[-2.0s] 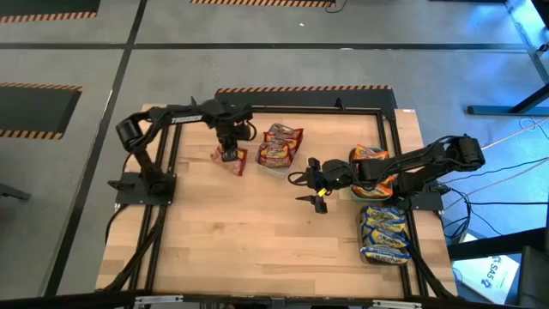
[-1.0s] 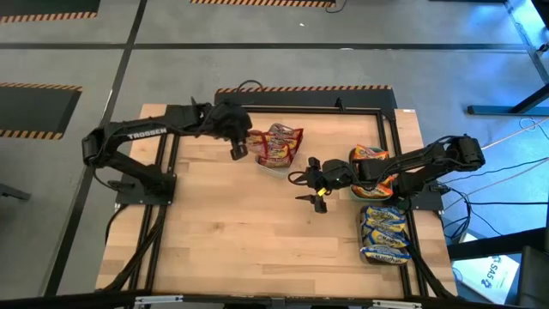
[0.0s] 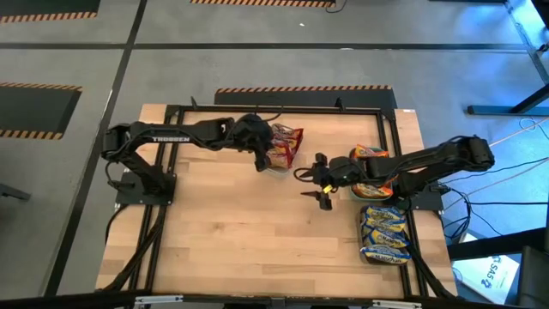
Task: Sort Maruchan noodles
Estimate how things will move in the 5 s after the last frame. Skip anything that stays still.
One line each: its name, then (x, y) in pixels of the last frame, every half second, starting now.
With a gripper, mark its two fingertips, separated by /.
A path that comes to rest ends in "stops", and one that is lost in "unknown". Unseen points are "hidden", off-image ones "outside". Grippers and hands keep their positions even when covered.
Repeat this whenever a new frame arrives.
red Maruchan noodle packet: (276, 153) (276, 153) (276, 155) (274, 155) (271, 155) (270, 155) (270, 155) (269, 153) (266, 150) stops
clear container of red noodle packets: (279, 153) (279, 153) (279, 152) (279, 151) (277, 150) (276, 150) (276, 150) (275, 148) (273, 145) stops
robot's left gripper: (274, 146)/(274, 146) (275, 147)/(275, 148) (273, 148)/(273, 149) (273, 154)/(273, 154) (267, 149)/(267, 149) (267, 150)/(267, 150) (267, 150)/(267, 150) (261, 148)/(261, 149) (257, 141)/(257, 142) (255, 149)/(255, 149) (256, 149)/(256, 150)
robot's right gripper: (300, 193)/(300, 178) (301, 192)/(301, 177) (301, 192)/(301, 177) (302, 192)/(301, 177) (296, 187)/(298, 172) (287, 165)/(288, 164) (277, 167)/(277, 167) (276, 166)/(276, 166) (276, 164)/(276, 164) (277, 165)/(277, 165) (272, 160)/(272, 160)

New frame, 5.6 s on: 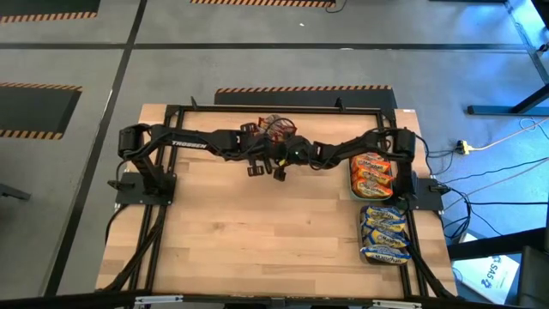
red Maruchan noodle packet: (268, 147) (268, 147) (268, 146) (264, 148) (261, 149) (267, 146) (272, 144) (273, 144) (274, 139) (276, 135) (276, 135)
clear container of red noodle packets: (273, 141) (273, 141) (273, 141) (271, 141) (270, 141) (271, 139) (273, 136) (274, 135) (274, 131) (273, 126) (273, 126)
robot's left gripper: (261, 149)/(261, 149) (257, 148)/(257, 149) (259, 148)/(260, 154) (246, 134)/(248, 142) (234, 125)/(237, 131) (246, 147)/(248, 153) (250, 145)/(252, 151) (255, 160)/(256, 166) (260, 158)/(262, 165) (258, 142)/(260, 149) (261, 147)/(263, 155)
robot's right gripper: (266, 156)/(266, 156) (268, 157)/(268, 157) (272, 157)/(272, 157) (289, 152)/(289, 152) (288, 153)/(288, 153) (290, 141)/(290, 141) (293, 136)/(293, 136) (293, 163)/(293, 163) (282, 159)/(282, 159) (285, 145)/(285, 145) (289, 149)/(289, 149)

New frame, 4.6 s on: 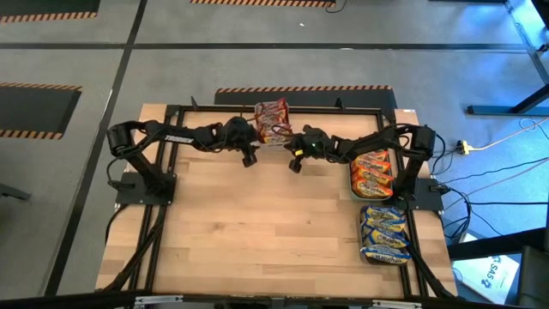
robot's left gripper: (258, 141)/(260, 147) (262, 149)/(263, 156) (254, 152)/(255, 160) (245, 155)/(246, 163) (240, 168)/(240, 176) (230, 172)/(230, 180) (223, 169)/(223, 176) (218, 164)/(218, 172) stops
robot's right gripper: (285, 145)/(285, 145) (293, 149)/(293, 149) (311, 150)/(311, 150) (320, 149)/(320, 149) (322, 151)/(322, 151) (322, 154)/(322, 154) (331, 160)/(331, 160) (337, 161)/(337, 161) (343, 160)/(343, 160) stops

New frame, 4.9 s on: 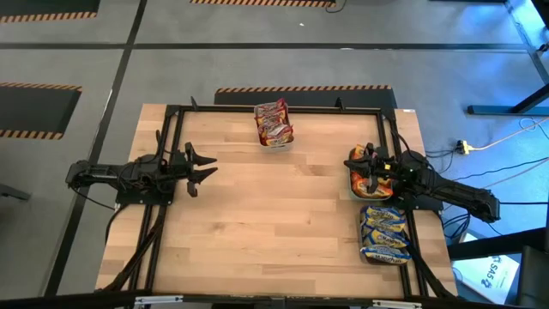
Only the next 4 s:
robot's right gripper: (344, 163)/(344, 163) (346, 153)/(346, 153) stops

